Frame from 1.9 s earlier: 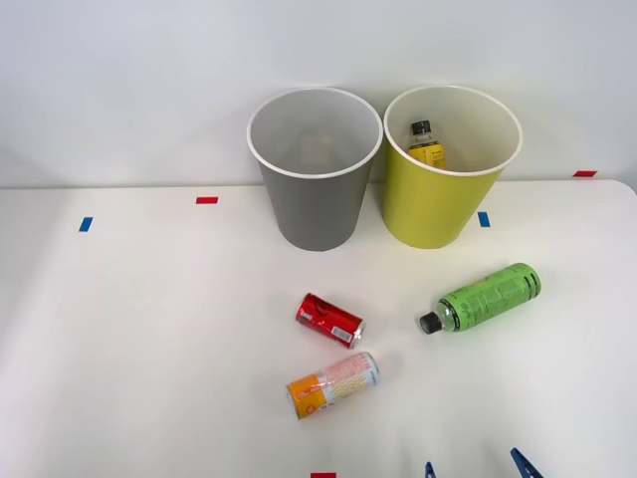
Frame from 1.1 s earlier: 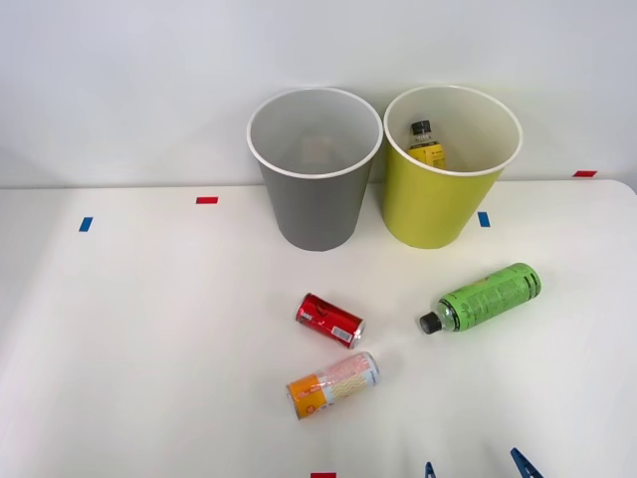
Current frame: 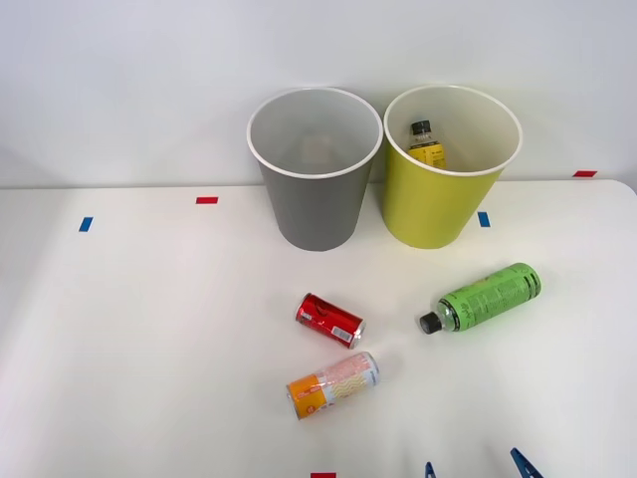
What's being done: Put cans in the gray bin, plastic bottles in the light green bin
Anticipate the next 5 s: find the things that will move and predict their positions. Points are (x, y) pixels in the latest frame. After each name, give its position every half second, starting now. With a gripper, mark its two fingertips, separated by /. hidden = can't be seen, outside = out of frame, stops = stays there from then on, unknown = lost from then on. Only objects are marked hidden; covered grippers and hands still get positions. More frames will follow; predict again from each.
robot's right gripper: (433, 468)/(512, 455) (433, 468)/(512, 455) (433, 468)/(512, 455) (447, 445)/(525, 432) (476, 388)/(550, 375) (459, 350)/(526, 331) (455, 330)/(515, 301) (473, 318)/(517, 260) (514, 326)/(518, 255) (530, 341)/(510, 271) (509, 341)/(487, 276)

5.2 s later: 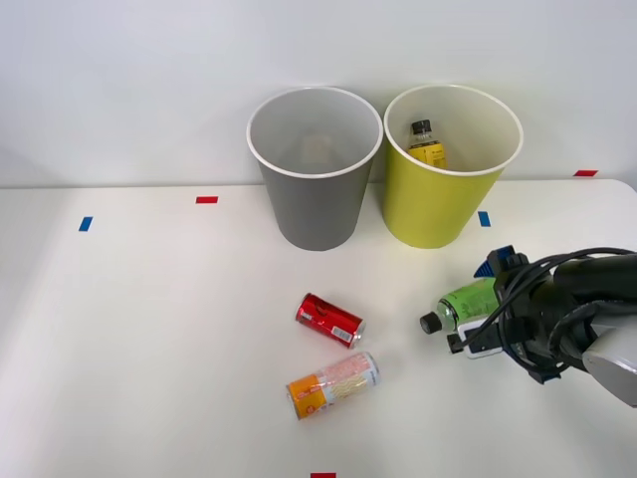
green-label plastic bottle: (485, 298) (485, 298) (485, 298) (485, 297) (483, 295) (474, 283) (482, 252) (498, 236) (499, 173) (492, 98) (470, 59)
robot's right gripper: (504, 342)/(481, 278) (501, 349)/(478, 286) (479, 341)/(462, 280) (473, 337)/(455, 279) (467, 318)/(461, 300) (451, 293)/(450, 286) (463, 251)/(465, 243) (481, 235)/(484, 227) (483, 166)/(488, 160) (482, 83)/(489, 78) (449, 36)/(456, 33)

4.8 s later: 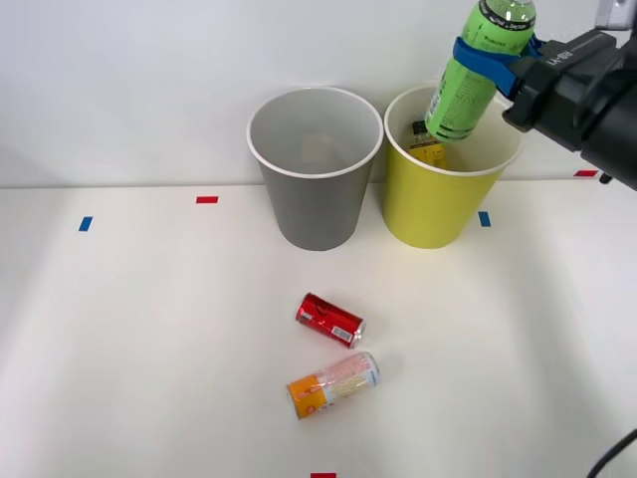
green-label plastic bottle: (481, 58) (453, 62) (433, 78) (428, 166) (423, 192) (417, 188) stops
yellow-label plastic bottle: (428, 168) (428, 168) (428, 168) (442, 165) (443, 165) (436, 167) stops
robot's right gripper: (470, 37)/(478, 34) (434, 36)/(441, 33) (417, 49)/(452, 37) (422, 68)/(481, 47) (487, 120)/(559, 101) (537, 191)/(617, 187) (544, 268)/(627, 276) (554, 305)/outside (547, 317)/(635, 326) (505, 337)/(582, 348) (473, 379)/(548, 379)

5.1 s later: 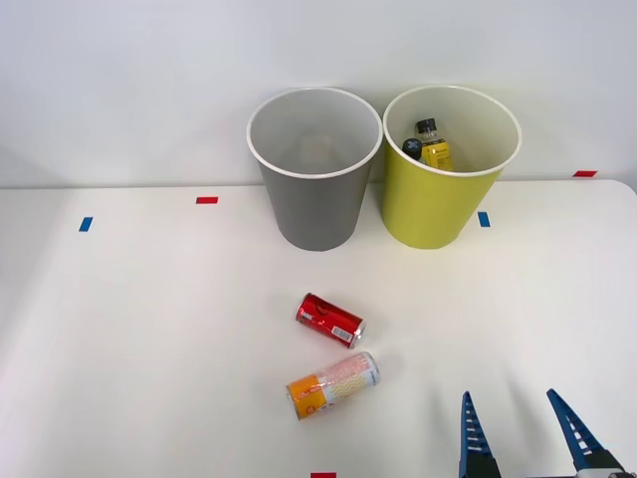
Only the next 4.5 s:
robot's right gripper: (472, 391)/(548, 391) (467, 417)/(550, 408) (467, 443)/(551, 436) stops

